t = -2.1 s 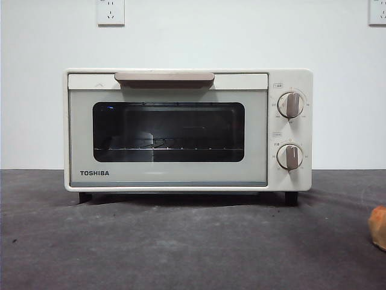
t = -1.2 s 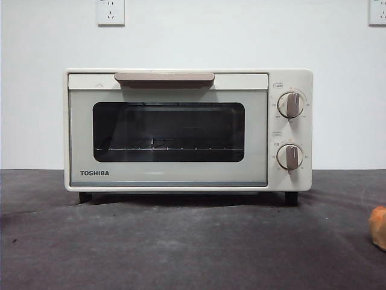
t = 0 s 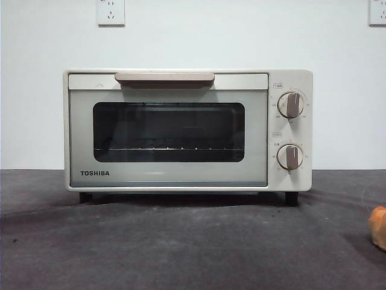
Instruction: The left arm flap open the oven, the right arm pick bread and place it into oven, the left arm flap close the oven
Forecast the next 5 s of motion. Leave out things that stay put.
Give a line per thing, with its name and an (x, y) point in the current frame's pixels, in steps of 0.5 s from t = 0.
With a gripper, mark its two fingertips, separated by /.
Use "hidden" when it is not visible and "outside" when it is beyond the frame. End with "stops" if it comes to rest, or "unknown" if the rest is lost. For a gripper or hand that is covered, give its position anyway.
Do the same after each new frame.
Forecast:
oven door with glass window: (168, 130) (168, 130) (168, 130) (168, 130) (168, 130) (168, 130) (168, 130) (168, 130) (168, 130) (167, 129) (162, 144)
left gripper: outside outside outside outside outside outside outside (133, 28)/(139, 22) (154, 73)/(160, 70) (149, 77)/(155, 73) (138, 124)/(144, 121)
right gripper: outside outside outside outside (385, 170)/(385, 162) (385, 228)/(385, 217) outside outside outside outside outside

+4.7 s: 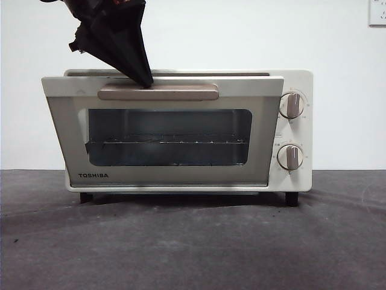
golden bread loaf: hidden hidden hidden hidden (290, 34) (217, 89) (204, 117) (206, 121) (207, 129) (207, 135) (207, 138)
oven door with glass window: (165, 131) (161, 152) (161, 183) (161, 201) stops
left gripper: (146, 87)/(152, 83) (133, 146)/(140, 143) (116, 120)/(123, 115) (106, 103)/(113, 98) outside outside outside outside outside outside outside
right gripper: outside outside outside outside outside (209, 66)/(229, 87) (200, 99)/(218, 114) (201, 105)/(221, 120) (191, 108)/(228, 132) (188, 83)/(231, 114) (208, 37)/(247, 65)

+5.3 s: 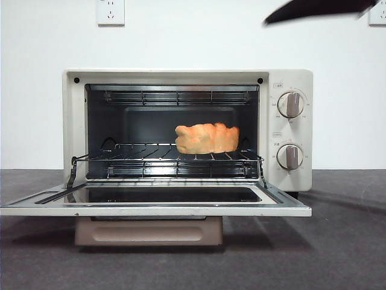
oven door with glass window: (161, 201) (161, 201) (161, 201) (161, 201) (161, 201) (161, 201) (161, 201) (162, 199) (161, 187) (163, 144) (168, 131)
left gripper: outside outside (44, 86)/(49, 82) (24, 123)/(30, 118) outside outside outside (4, 244)/(10, 240) (13, 224)/(19, 219) (45, 154)/(49, 149) (74, 102)/(76, 98)

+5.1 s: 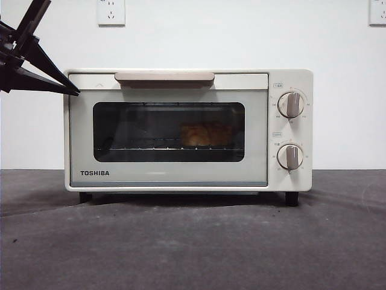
left gripper: (78, 95)/(80, 92) (73, 57)/(75, 53) outside outside outside outside outside outside outside outside outside

